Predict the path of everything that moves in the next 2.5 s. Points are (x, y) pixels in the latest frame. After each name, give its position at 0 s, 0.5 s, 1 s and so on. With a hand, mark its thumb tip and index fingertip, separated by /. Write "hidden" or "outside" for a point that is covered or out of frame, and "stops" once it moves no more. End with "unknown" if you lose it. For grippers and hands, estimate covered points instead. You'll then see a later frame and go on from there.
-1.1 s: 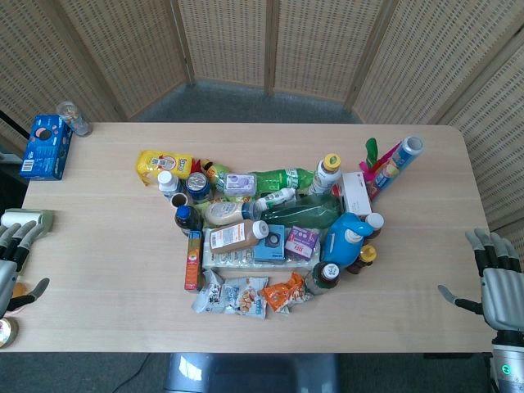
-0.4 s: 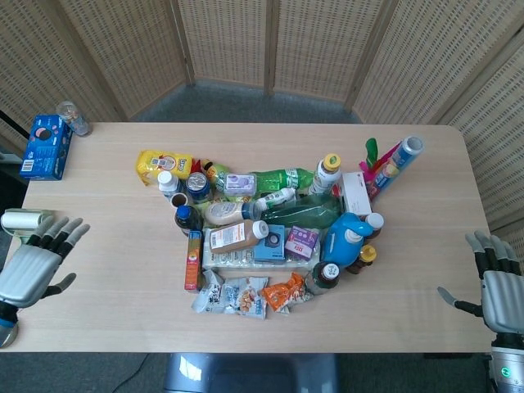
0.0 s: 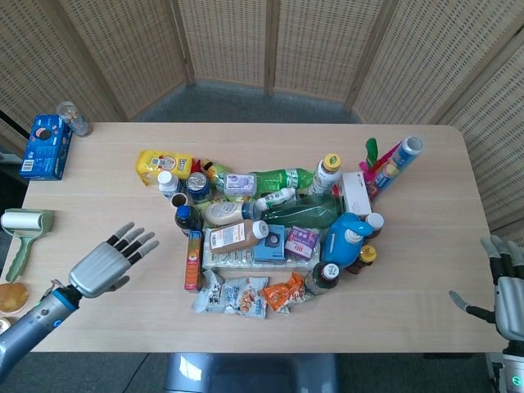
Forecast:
orange and blue box: (194, 261) (194, 261) (192, 262) (180, 267) (154, 264) (127, 243)
left robot hand: (128, 278)/(158, 242) (165, 279)/(200, 252) (173, 281)/(206, 256) (162, 286)/(188, 263) (142, 281)/(157, 260) (120, 260)/(126, 235)
right robot hand: (450, 292)/(482, 239) (463, 297)/(499, 244) (468, 297)/(505, 245) (466, 298)/(503, 245) (465, 298)/(501, 245) (462, 297)/(498, 244)

